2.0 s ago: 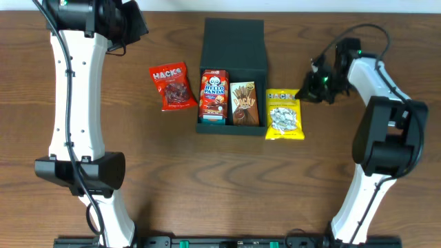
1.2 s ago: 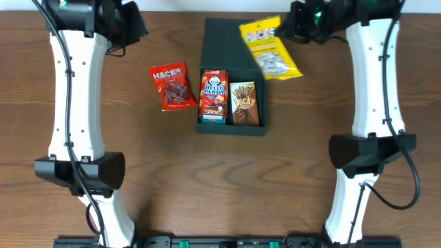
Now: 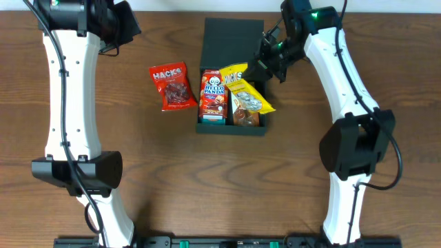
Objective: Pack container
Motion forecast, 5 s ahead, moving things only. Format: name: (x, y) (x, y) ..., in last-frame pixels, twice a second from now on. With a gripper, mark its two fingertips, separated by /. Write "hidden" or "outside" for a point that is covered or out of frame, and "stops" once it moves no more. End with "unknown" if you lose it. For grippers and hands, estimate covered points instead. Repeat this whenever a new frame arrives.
yellow Hacks candy bag: (245, 90) (230, 81) (240, 93) (249, 97) (253, 94) (252, 95) (252, 100) (250, 102) (248, 102) stops
robot's right gripper: (243, 76)/(243, 76) (232, 68)/(232, 68) (239, 81)/(239, 81) (254, 87)/(267, 96) (282, 66)/(287, 68) (273, 78)/(273, 78) (265, 85)/(265, 85) (255, 84)/(255, 84) (243, 88)/(243, 88) (261, 72)/(261, 72) (260, 98)/(260, 98)

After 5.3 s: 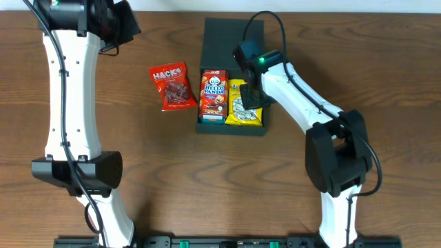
red Hacks candy bag: (173, 86) (173, 86) (173, 86) (173, 86) (173, 86) (175, 87) (177, 83) (185, 56) (218, 72) (248, 93) (246, 96)
robot's left gripper: (125, 35)/(126, 34) (127, 38)/(131, 37) (140, 60)/(158, 54) (134, 71)/(159, 61) (151, 80)/(172, 71) (164, 86)/(171, 82) (172, 81)/(172, 81) (170, 44)/(171, 43) (228, 69)/(229, 69) (241, 86)/(242, 86) (238, 90)/(246, 84)
robot's right gripper: (260, 104)/(260, 104) (278, 47)/(278, 47) (313, 42)/(337, 42) (309, 43)/(338, 42) (309, 42)/(338, 41) (309, 42)/(337, 41) (310, 42)/(336, 41) (311, 42)/(336, 41) (353, 37)/(383, 41) (357, 37)/(388, 42) (357, 37)/(388, 42)

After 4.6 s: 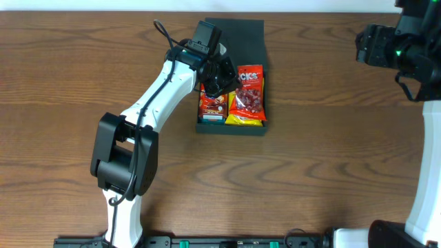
red Hacks candy bag: (247, 92) (246, 97) stops
robot's left gripper: (241, 86)/(241, 85) (233, 94)/(253, 81) (229, 92)/(254, 79) (144, 61)/(171, 40) (86, 72)/(112, 44) (85, 73)/(111, 46) (85, 75)/(111, 49) (86, 79)/(112, 52) (107, 46)/(119, 37) (177, 27)/(178, 27) (192, 51)/(192, 50)
robot's right gripper: (357, 37)/(388, 42) (356, 37)/(388, 42) (368, 39)/(376, 40) (282, 68)/(282, 68) (239, 99)/(239, 99) (240, 102)/(240, 102) (225, 113)/(225, 113) (229, 115)/(229, 115) (277, 59)/(277, 59) (289, 45)/(289, 45) (276, 57)/(276, 57)

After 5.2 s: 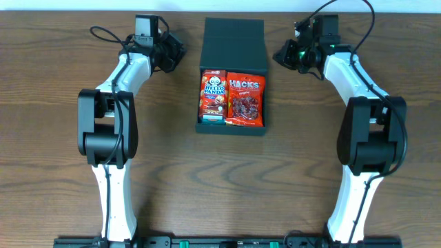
dark green box with hinged lid: (232, 77) (232, 77) (232, 77) (232, 76) (232, 67) (232, 68) (232, 86) (232, 103) stops
robot's left gripper: (184, 50)/(184, 49) (188, 51)/(188, 50) (186, 51)/(187, 51) (185, 51)/(185, 51) (181, 51)/(182, 50) (187, 41)/(187, 41) (200, 30)/(200, 28) (206, 31)/(206, 31) (208, 32)/(208, 32) (198, 33)/(199, 33) (233, 92)/(233, 92)
robot's right gripper: (275, 56)/(275, 56) (270, 62)/(270, 62) (268, 63)/(268, 63) (262, 58)/(262, 58) (258, 49)/(258, 49) (255, 50)/(255, 50) (254, 52)/(254, 52) (260, 50)/(260, 50) (276, 41)/(276, 41) (295, 43)/(295, 43) (306, 85)/(306, 85)

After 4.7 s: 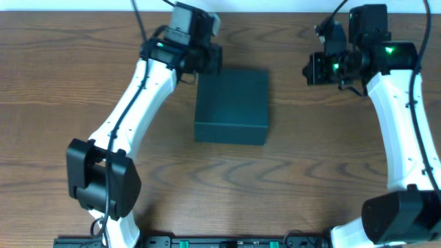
robot's left gripper: (219, 61)/(220, 61) (231, 96)/(232, 96) (230, 99)/(231, 99) (226, 94)/(226, 94) (227, 95)/(228, 95) (228, 96)/(229, 96) (229, 97)/(229, 97) (227, 96)/(228, 96) (196, 61)/(197, 61) (148, 80)/(149, 80) (101, 125)/(147, 128)
robot's right gripper: (304, 73)/(304, 73) (290, 103)/(290, 103) (251, 137)/(251, 137) (245, 146)/(245, 146) (238, 138)/(238, 138) (239, 140)/(239, 140) (241, 137)/(241, 137) (270, 104)/(270, 104) (326, 94)/(326, 94) (343, 97)/(343, 97) (316, 116)/(355, 121)

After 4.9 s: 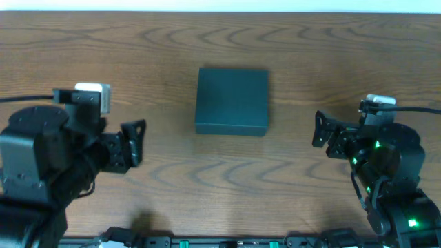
robot's left gripper: (106, 121)/(146, 124) (101, 130)/(147, 134) (59, 157)/(112, 155) (56, 176)/(100, 160) (82, 172)/(118, 159) (91, 174)/(125, 161) (95, 172)/(128, 161) stops
robot's right gripper: (317, 112)/(357, 117) (313, 130)/(352, 136) (313, 131)/(352, 137) (313, 131)/(352, 137) (313, 131)/(352, 137) (313, 131)/(352, 137) (313, 131)/(352, 137) (313, 131)/(352, 137) (319, 147)/(361, 146) (313, 171)/(352, 168) (301, 177)/(335, 177)

